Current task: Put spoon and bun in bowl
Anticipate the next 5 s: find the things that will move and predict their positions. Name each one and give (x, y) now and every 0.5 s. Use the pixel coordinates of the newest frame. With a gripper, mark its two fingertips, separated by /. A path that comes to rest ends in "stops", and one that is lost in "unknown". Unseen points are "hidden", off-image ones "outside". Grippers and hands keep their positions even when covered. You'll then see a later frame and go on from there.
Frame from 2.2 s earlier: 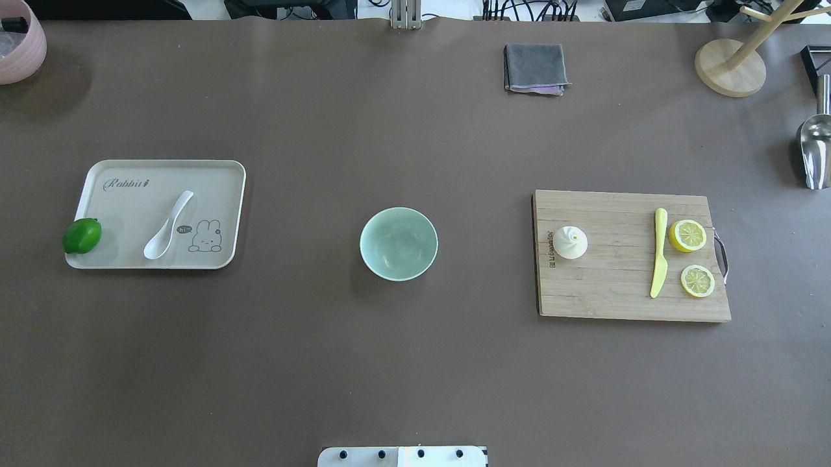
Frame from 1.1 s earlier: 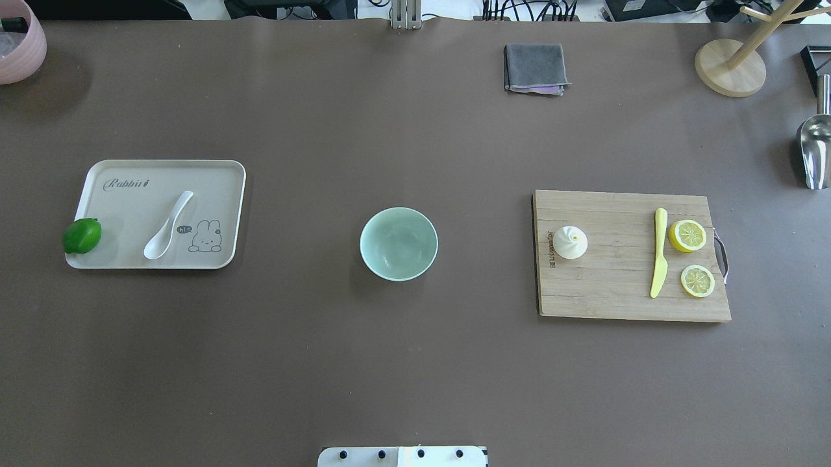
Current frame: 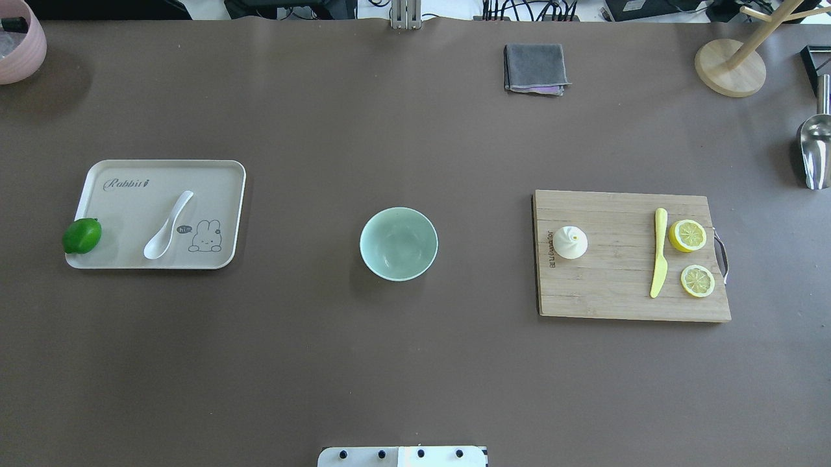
robot's left gripper: outside outside outside outside (14, 109)/(55, 127) (123, 133)/(162, 143) (180, 178)/(222, 187) (173, 191)/(214, 202) (159, 201)/(199, 214) (167, 202)/(198, 212) (169, 204)/(193, 212)
robot's right gripper: outside outside outside outside outside (778, 143)/(822, 138) (733, 145)/(778, 144) (697, 148)/(742, 149) (675, 155)/(721, 156) (667, 157)/(713, 157) (666, 157)/(712, 157)

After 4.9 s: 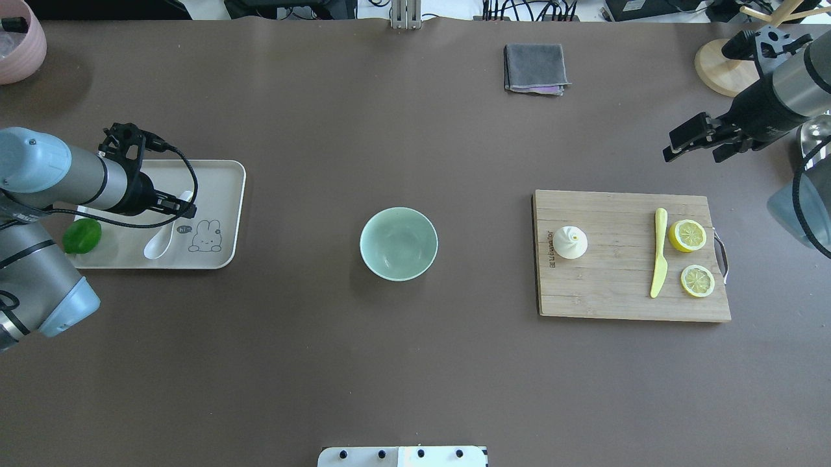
white ceramic spoon: (166, 228) (166, 224) (167, 201) (215, 159) (256, 151) (271, 152) (275, 159) (286, 168) (338, 189) (386, 214) (406, 232)
white steamed bun: (570, 243) (570, 243) (570, 243) (570, 243) (570, 243) (570, 242) (572, 233) (568, 221) (539, 198) (517, 186) (506, 180)
robot's left gripper: (169, 204)/(194, 212) (175, 205)/(186, 208) (176, 179)/(183, 180) (222, 136)/(230, 136) (264, 127)/(272, 126) (274, 127)/(282, 126) (277, 131)/(285, 130) (286, 142)/(294, 141) (337, 162)/(345, 161) (389, 192)/(397, 190) (401, 205)/(411, 203)
robot's right gripper: (666, 157)/(713, 157) (666, 157)/(712, 157) (657, 163)/(704, 164) (612, 193)/(659, 193) (564, 222)/(610, 220) (553, 240)/(591, 237) (562, 244)/(580, 242) (570, 222)/(576, 222) (539, 198)/(545, 198) (515, 182)/(520, 183) (507, 178)/(512, 179)

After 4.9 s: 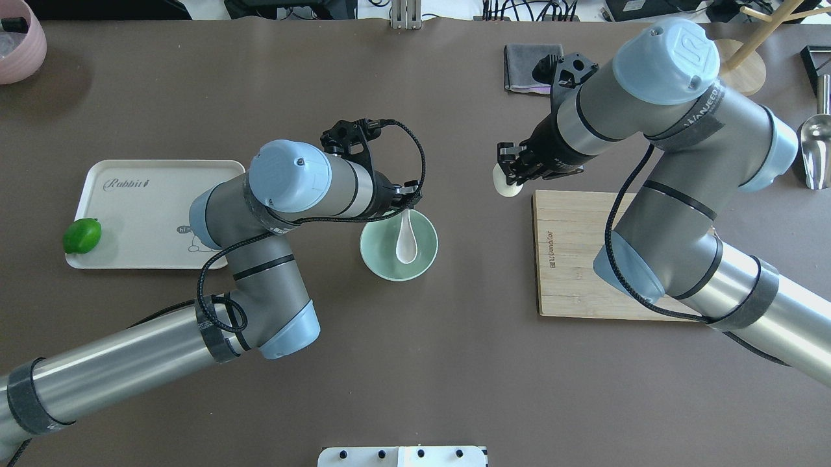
white steamed bun: (508, 180) (490, 180) (440, 192) (413, 210) (394, 226) (386, 244) (383, 252) stops
robot's left gripper: (401, 205)/(410, 203) (375, 198)/(414, 190) (284, 149)/(328, 147) (214, 118)/(257, 119) (199, 112)/(242, 115) (196, 112)/(239, 115) (163, 95)/(207, 97) (15, 80)/(66, 86) outside outside outside
robot's right gripper: (509, 179)/(514, 179) (497, 178)/(502, 179) (439, 192)/(444, 193) (410, 214)/(415, 214) (392, 223)/(399, 223) (372, 221)/(413, 222) (411, 173)/(464, 176) (517, 154)/(570, 144) (654, 158)/(708, 142) (784, 141)/outside outside

